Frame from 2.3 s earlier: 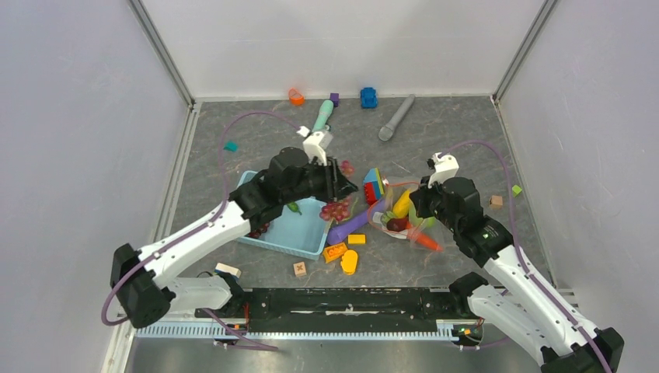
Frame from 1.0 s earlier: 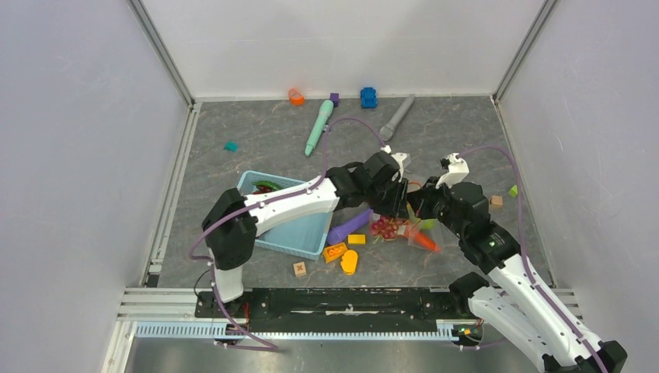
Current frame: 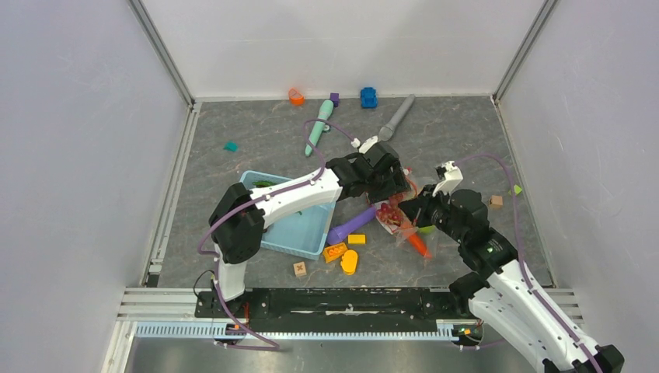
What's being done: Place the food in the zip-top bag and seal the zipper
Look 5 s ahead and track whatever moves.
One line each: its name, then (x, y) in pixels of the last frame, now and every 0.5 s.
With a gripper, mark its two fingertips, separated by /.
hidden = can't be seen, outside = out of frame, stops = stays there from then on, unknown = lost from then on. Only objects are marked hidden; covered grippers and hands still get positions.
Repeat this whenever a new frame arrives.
clear zip-top bag: (408, 216) (409, 218) (409, 218) (410, 218) (413, 214) (418, 205) stops
light red grape bunch: (391, 213) (390, 217) (392, 218) (394, 218) (400, 215) (410, 208) (420, 209) stops
orange carrot: (417, 243) (424, 245) (427, 244) (429, 243) (418, 239) (397, 229) stops
light green toy fruit: (426, 226) (429, 225) (430, 224) (430, 223) (419, 216) (398, 202) stops
robot's left gripper: (388, 196)/(409, 188) (377, 197)/(406, 192) (359, 202)/(387, 205) (370, 209)/(377, 210) (378, 205)/(378, 205) (407, 180)/(407, 180) (406, 184)/(406, 184) (395, 182)/(414, 187) (304, 184)/(335, 182) (240, 219)/(265, 203) (251, 218)/(268, 207)
robot's right gripper: (399, 204)/(399, 204) (402, 200)/(402, 200) (405, 200)/(405, 200) (406, 200)/(406, 200) (420, 194)/(420, 194) (452, 199)/(452, 199) (448, 196)/(460, 196) (449, 193)/(449, 193) (442, 193)/(442, 193) stops

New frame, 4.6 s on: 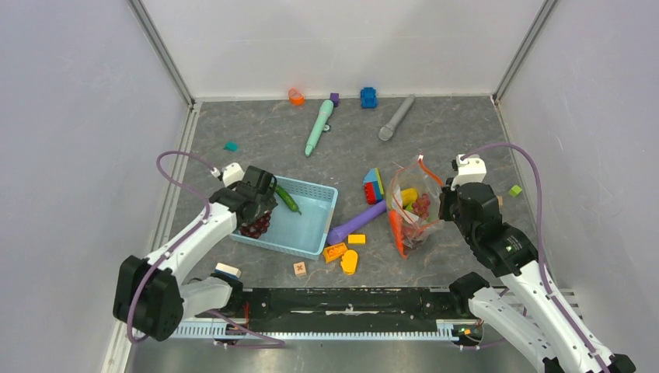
dark purple grape bunch: (258, 219) (262, 218) (265, 216) (268, 211) (298, 185) (371, 180) (394, 191) (410, 199) (410, 205) (405, 198) (406, 196)
robot's left gripper: (241, 220)/(266, 204) (254, 215)/(265, 208) (261, 209)/(261, 208) (261, 199)/(262, 198) (287, 166)/(288, 166) (371, 160)/(371, 161) (405, 182)/(405, 183) (430, 181)/(431, 182) (431, 192)/(431, 192) (409, 180)/(410, 180) (415, 172)/(416, 172)
robot's right gripper: (442, 194)/(442, 194) (443, 193)/(443, 193) (444, 194)/(444, 194) (444, 194)/(444, 194) (443, 194)/(443, 194) (441, 193)/(441, 193) (440, 194)/(440, 194) (431, 196)/(431, 196) (435, 196)/(435, 196) (430, 196)/(430, 196) (422, 196)/(422, 196)

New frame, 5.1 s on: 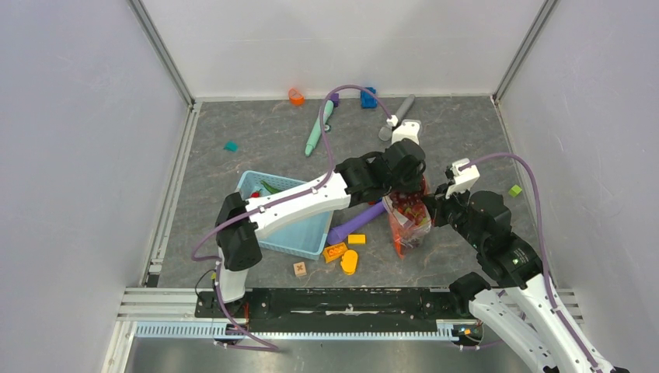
green cucumber: (290, 197) (290, 197) (290, 197) (290, 197) (290, 196) (290, 196) (293, 193) (296, 191) (358, 202) (389, 195) (397, 204)
robot's left gripper: (412, 175)/(420, 177) (391, 180)/(422, 188) (305, 184)/(337, 184) (252, 207)/(275, 190) (254, 198)/(268, 186) (266, 191)/(272, 186) (264, 179)/(266, 177) (267, 174)/(270, 172) (355, 172)/(359, 173) (384, 161)/(387, 163) (388, 178)/(391, 179)

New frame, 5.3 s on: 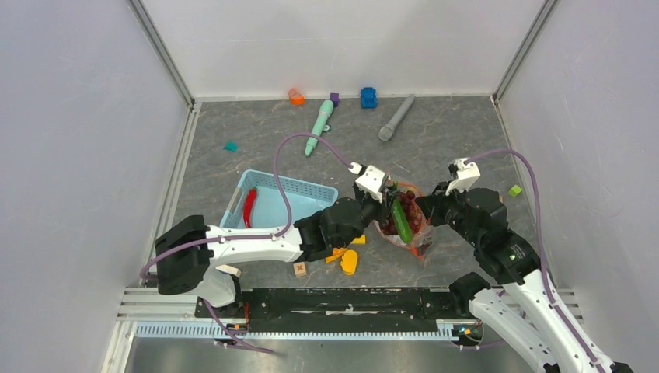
green cucumber: (401, 216) (399, 219) (401, 218) (405, 213) (403, 207) hidden hidden (385, 237) stops
red chili pepper: (249, 211) (249, 211) (249, 211) (249, 211) (249, 211) (249, 211) (249, 211) (249, 211) (254, 214) (262, 218) (270, 222)
light blue basket: (280, 214) (280, 214) (280, 214) (280, 214) (280, 214) (280, 214) (280, 214) (280, 214) (286, 216) (295, 219) (304, 221)
orange carrot: (413, 245) (422, 243) (427, 240) stops
purple toy microphone: hidden hidden hidden (356, 223) (356, 223) (356, 223) (356, 223) (356, 223) (360, 223) (365, 223) (370, 223)
orange toy brick: (335, 251) hidden hidden hidden hidden (335, 251) (335, 251) (335, 251) (340, 253) (350, 257) (360, 260)
rounded yellow-orange block: (349, 262) (349, 262) (349, 262) hidden hidden hidden hidden (349, 262) (351, 265) (355, 270) (359, 276)
small yellow rectangular block: (356, 239) hidden hidden hidden (356, 239) (356, 239) (356, 239) (356, 239) (360, 240) (366, 241) (371, 242)
robot's left gripper: (395, 189)/(399, 190) (402, 195)/(406, 197) (382, 187)/(385, 187) (383, 188)/(387, 188) (380, 179)/(384, 178) (373, 191)/(408, 186) (361, 178)/(395, 182) (380, 126)/(398, 157) (330, 200)/(354, 209) (341, 234)/(359, 240) (351, 223)/(369, 229)
robot's right gripper: (417, 198)/(417, 198) (416, 193)/(416, 193) (414, 190)/(414, 190) (413, 190)/(413, 190) (412, 191)/(412, 191) (417, 186)/(417, 186) (404, 193)/(404, 193) (412, 197)/(412, 197) stops

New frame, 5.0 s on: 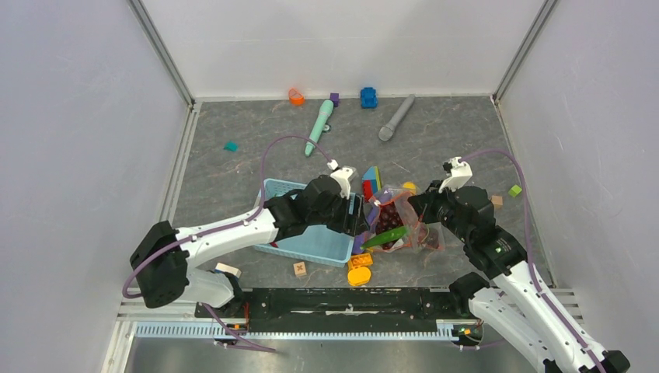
clear zip-top bag: (407, 219) (407, 219) (410, 215) (416, 212) (422, 210) (425, 211) (430, 220) (436, 229) stops
dark purple grape bunch: (390, 218) (391, 216) (400, 206) (414, 202) (429, 203) (429, 205) (429, 211) (428, 217) stops
green cucumber: (385, 237) (386, 234) (398, 222) (410, 212) (421, 206) (424, 207) (426, 212) (429, 218) stops
orange carrot: (426, 239) (426, 239) (420, 242) (413, 243) (406, 242) (407, 241) (426, 250) (445, 259) (450, 262) stops
robot's left gripper: (351, 222)/(369, 228) (366, 220)/(378, 227) (376, 208)/(376, 208) (408, 169)/(408, 169) (416, 187)/(416, 187) (435, 169)/(435, 169) (444, 183)/(444, 184) (403, 189)/(431, 203) (284, 197)/(315, 197) (260, 218)/(287, 215) (269, 214)/(296, 208)
robot's right gripper: (410, 197)/(410, 197) (410, 195)/(410, 195) (424, 196)/(424, 196) (446, 197)/(446, 197) (453, 193)/(453, 193) (453, 197)/(453, 197) (455, 193)/(455, 193) (444, 196)/(444, 196) stops

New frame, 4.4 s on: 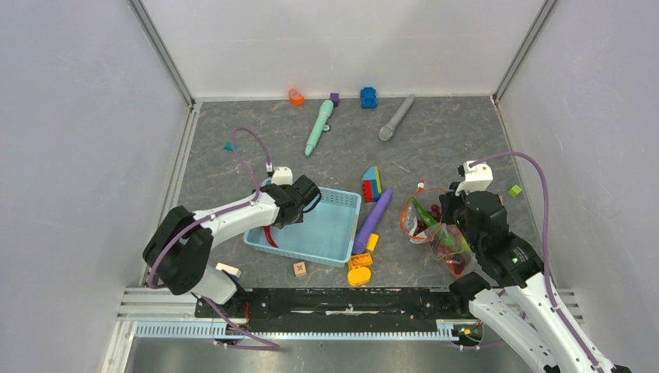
clear zip-top bag: (438, 231) (437, 231) (437, 231) (435, 230) (433, 230) (426, 229) stops
dark purple grape bunch: (428, 218) (427, 218) (427, 218) (426, 218) (423, 216) (413, 214) (410, 212) (408, 212) (408, 215) stops
green cucumber: (429, 219) (428, 219) (428, 219) (427, 219) (424, 219) (416, 219) (414, 222) (414, 224) (414, 226) (413, 229) (411, 232)
red chili pepper: (271, 223) (276, 221) (288, 224) (314, 215) (351, 199) (378, 191) (389, 197) (393, 209) (395, 220) (397, 224) (399, 228)
orange carrot: (450, 262) (450, 262) (450, 262) (449, 262) (447, 262) (437, 259) (432, 258) (434, 257) (440, 255) (440, 251) (440, 246)
light green toy fruit: (465, 242) (465, 242) (465, 242) (464, 241) (462, 239) (452, 234) (447, 232) (445, 232) (445, 232) hidden hidden
robot's left gripper: (259, 218)/(286, 215) (268, 215)/(294, 209) (279, 214)/(292, 211) (285, 211)/(290, 210) (342, 186)/(347, 187) (375, 174)/(381, 173) (384, 185)/(390, 184) (388, 199)/(394, 199) (392, 217)/(397, 218) (399, 229)/(404, 233) (406, 223)/(411, 226)
robot's right gripper: (442, 195)/(442, 195) (441, 194)/(441, 194) (440, 193)/(440, 193) (439, 193)/(439, 193) (431, 194)/(431, 194) (420, 194)/(420, 194) (416, 192)/(416, 192) stops

